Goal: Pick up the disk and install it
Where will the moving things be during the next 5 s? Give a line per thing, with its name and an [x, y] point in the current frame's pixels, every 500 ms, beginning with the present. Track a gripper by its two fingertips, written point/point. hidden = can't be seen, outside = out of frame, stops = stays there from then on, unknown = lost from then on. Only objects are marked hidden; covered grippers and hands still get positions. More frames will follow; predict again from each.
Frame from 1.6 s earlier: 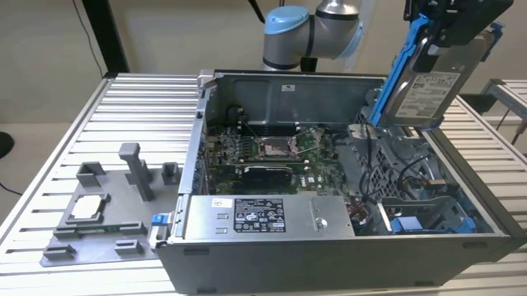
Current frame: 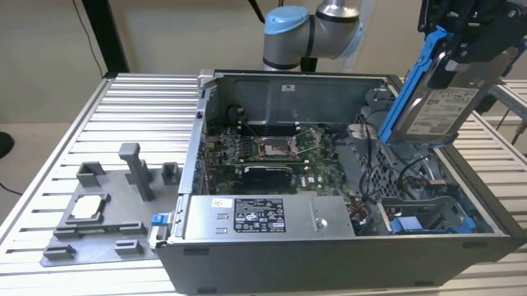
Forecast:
hard disk in blue caddy: [445, 90] [447, 92] [450, 92] [453, 91] [454, 91] [458, 96] [463, 101] [467, 106] stops
gripper: [432, 78]/[432, 78] [435, 80]/[435, 80] [437, 79]/[437, 79] [440, 77]/[440, 77] [442, 79]/[442, 79] [448, 84]/[448, 84] [452, 88]/[452, 88] [457, 93]/[457, 93] stops

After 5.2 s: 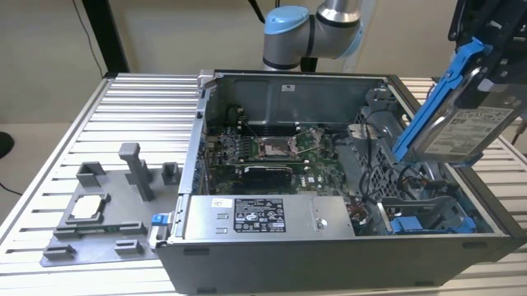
hard disk in blue caddy: [469, 109] [469, 110] [469, 111] [469, 112] [469, 113] [468, 116] [466, 119] [463, 121] [465, 125] [467, 130] [469, 137]
gripper: [459, 95]/[459, 95] [460, 96]/[460, 96] [461, 96]/[461, 96] [461, 97]/[461, 97] [460, 99]/[460, 99] [457, 102]/[457, 102] [455, 105]/[455, 105] [453, 106]/[453, 106] [454, 110]/[454, 110] [458, 116]/[458, 116] [460, 123]/[460, 123]

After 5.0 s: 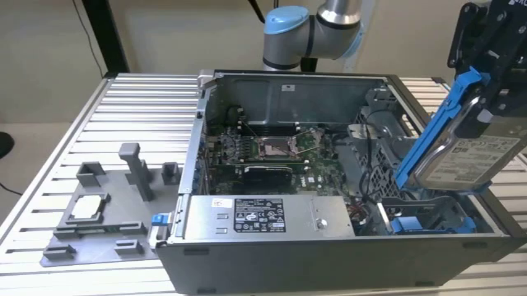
hard disk in blue caddy: [469, 137] [469, 144] [468, 147] [466, 149] [465, 152] [463, 153] [463, 154] [462, 154] [461, 157] [460, 159] [459, 162]
gripper: [460, 123]/[460, 123] [459, 128]/[459, 128] [458, 131]/[458, 131] [456, 134]/[456, 134] [454, 136]/[454, 136] [453, 138]/[453, 138] [453, 138]/[453, 138] [453, 139]/[453, 139] [451, 142]/[451, 142] [449, 145]/[449, 145] [449, 148]/[449, 148]

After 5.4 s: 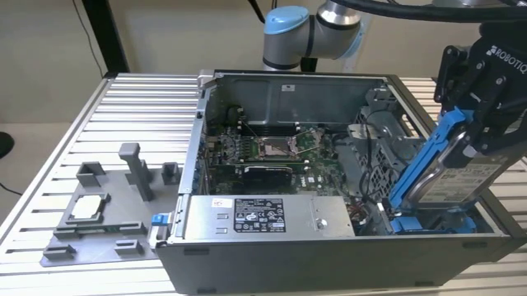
hard disk in blue caddy: [458, 165] [456, 168] [454, 171] [452, 174] [449, 177] [447, 180] [444, 182] stops
gripper: [448, 152]/[448, 152] [446, 155]/[446, 155] [443, 158]/[443, 158] [440, 162]/[440, 162] [438, 165]/[438, 165] [435, 168]/[435, 168] [433, 171]/[433, 171] stops

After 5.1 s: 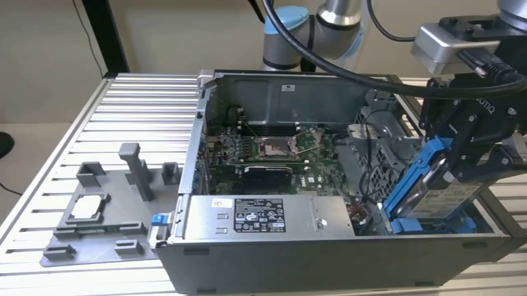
hard disk in blue caddy: [443, 183] [422, 214] [410, 232] stops
gripper: [432, 173]/[432, 173] [420, 141]/[458, 195] [420, 142]/[457, 195] [420, 142]/[457, 195] [420, 142]/[457, 195] [420, 142]/[457, 195] [420, 141]/[457, 195] [429, 142]/[467, 195] [433, 146]/[470, 199] [435, 150]/[471, 203] [432, 150]/[467, 200]

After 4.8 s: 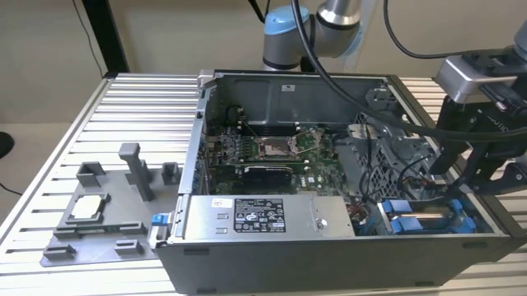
gripper: [434, 151]/[470, 202] [430, 149]/[463, 200] [428, 150]/[461, 200] [427, 151]/[460, 201] [427, 152]/[459, 202] [433, 171]/[444, 189] [437, 181]/[437, 181] [438, 181]/[438, 181] [441, 185]/[441, 185] [438, 189]/[438, 189] [437, 190]/[437, 190]

